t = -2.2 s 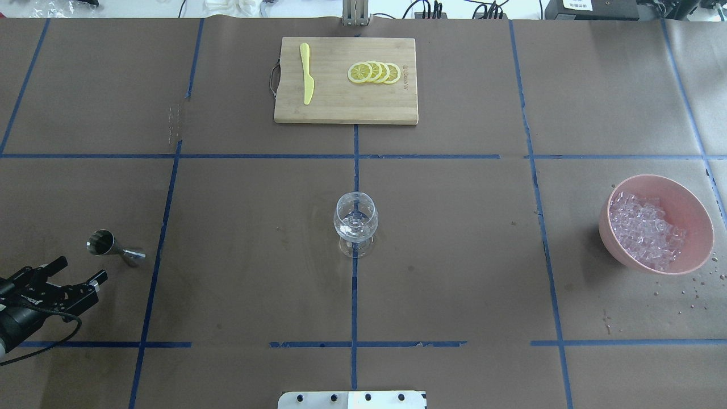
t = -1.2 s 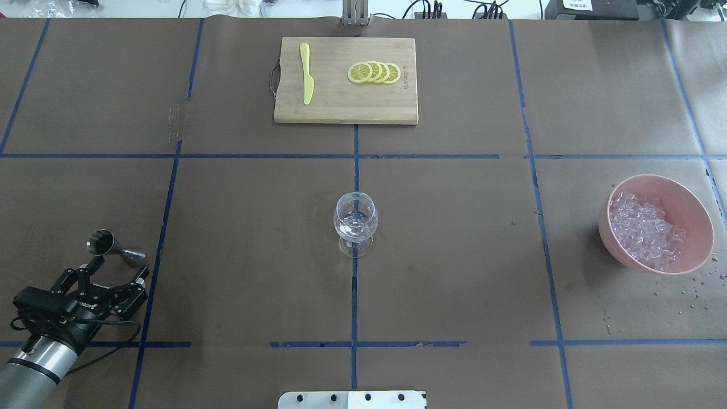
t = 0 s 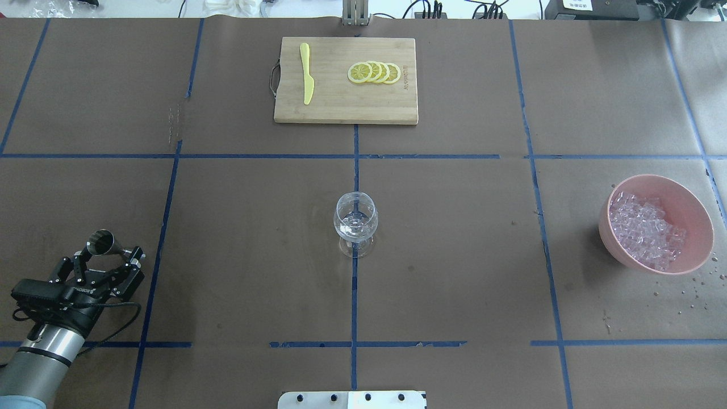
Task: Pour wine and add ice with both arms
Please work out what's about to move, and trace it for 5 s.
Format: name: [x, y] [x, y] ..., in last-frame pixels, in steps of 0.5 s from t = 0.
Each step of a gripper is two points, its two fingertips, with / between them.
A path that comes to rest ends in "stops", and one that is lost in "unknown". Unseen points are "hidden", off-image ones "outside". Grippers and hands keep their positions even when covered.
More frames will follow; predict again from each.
steel jigger: [116, 247] [116, 247] [113, 245] [108, 242] [101, 222] [100, 207] [123, 192] [185, 178] [266, 164] [303, 168] [325, 180]
robot's left gripper: [100, 241]/[142, 248] [108, 239]/[145, 245] [122, 237]/[140, 240] [121, 229]/[130, 230] [117, 212]/[126, 214] [109, 197]/[119, 199] [139, 179]/[150, 183] [208, 165]/[219, 170] [265, 154]/[276, 161] [293, 155]/[303, 163] [319, 172]/[326, 182]

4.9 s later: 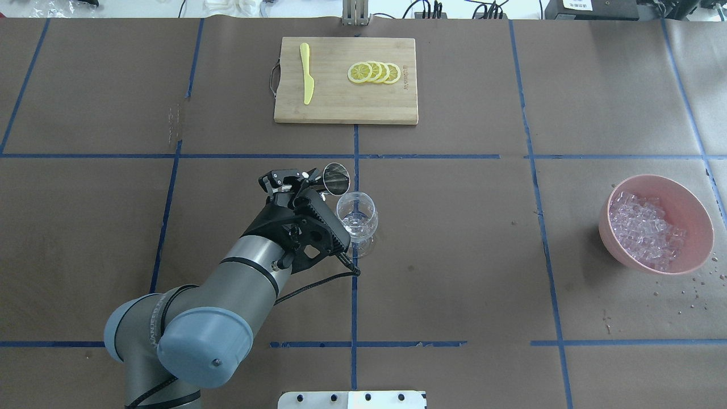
steel jigger: [325, 180] [324, 185] [321, 187] [317, 188] [314, 190] [315, 188] [316, 185] [265, 186] [215, 188] [168, 191] [129, 198]
robot's left gripper: [317, 171]/[325, 181] [319, 173]/[324, 183] [322, 183]/[326, 194] [322, 183]/[323, 194] [317, 177]/[316, 188] [320, 175]/[317, 186] [320, 169]/[319, 180] [292, 154]/[297, 165] [242, 171]/[252, 179] [168, 192]/[179, 196] [113, 198]/[123, 201]

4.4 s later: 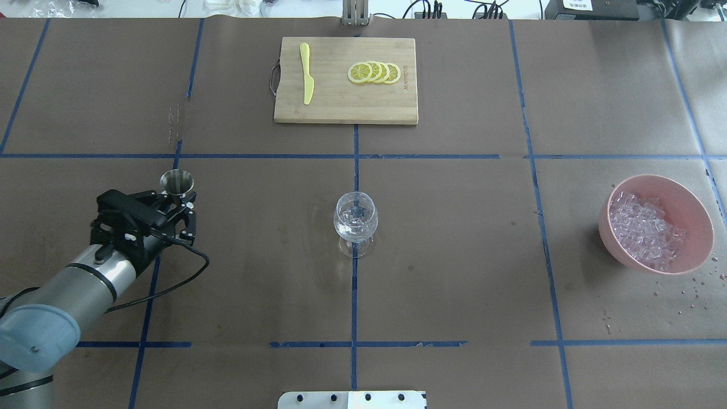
steel jigger: [178, 189] [140, 196] [101, 204] [62, 211] [67, 220] [70, 228] [70, 233] [73, 237] stops
robot's left gripper: [189, 188]/[199, 193] [122, 197]/[132, 200] [93, 199]/[103, 201] [78, 204]/[88, 205] [80, 212]/[90, 213] [84, 220]/[94, 221] [85, 225]/[94, 226] [87, 228]/[96, 230] [86, 230]/[100, 232] [78, 233]/[109, 237] [68, 243]/[109, 254]

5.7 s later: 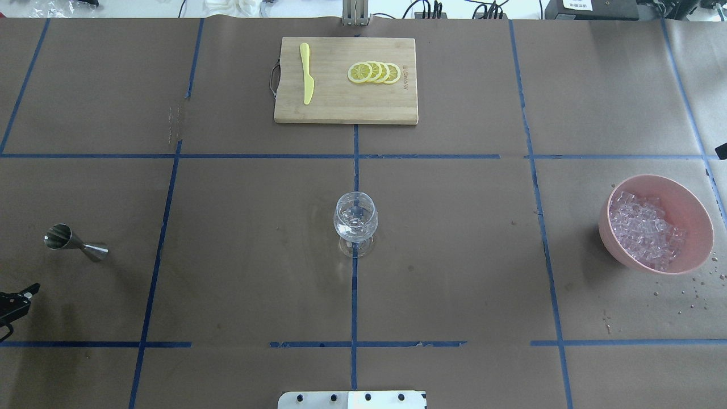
clear ice cube: [644, 232] [644, 232] [644, 232] [644, 232] [644, 232] [629, 210] [612, 186] [518, 189] [424, 191] [356, 198] [356, 215]
robot's left gripper: [0, 262]/[41, 285] outside outside outside outside outside outside outside stops
robot's right gripper: outside [694, 170]/outside [660, 211]/[704, 208] [648, 234]/[687, 230] [649, 234]/[667, 232] [648, 229]/[659, 228] [613, 185]/[623, 185] [483, 155]/[495, 158] [376, 176]/[389, 181] [350, 189]/[364, 194] [347, 180]/[395, 199]

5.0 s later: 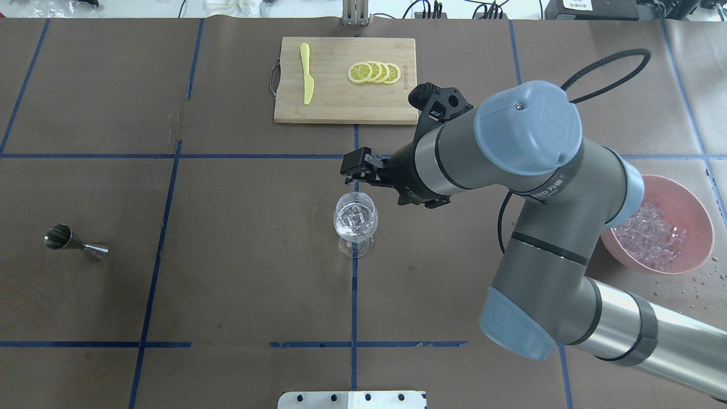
robot's right gripper: [354, 179]/[402, 198] [486, 151]/[531, 163] [636, 131]/[679, 130] [714, 132]/outside outside outside outside outside outside outside outside

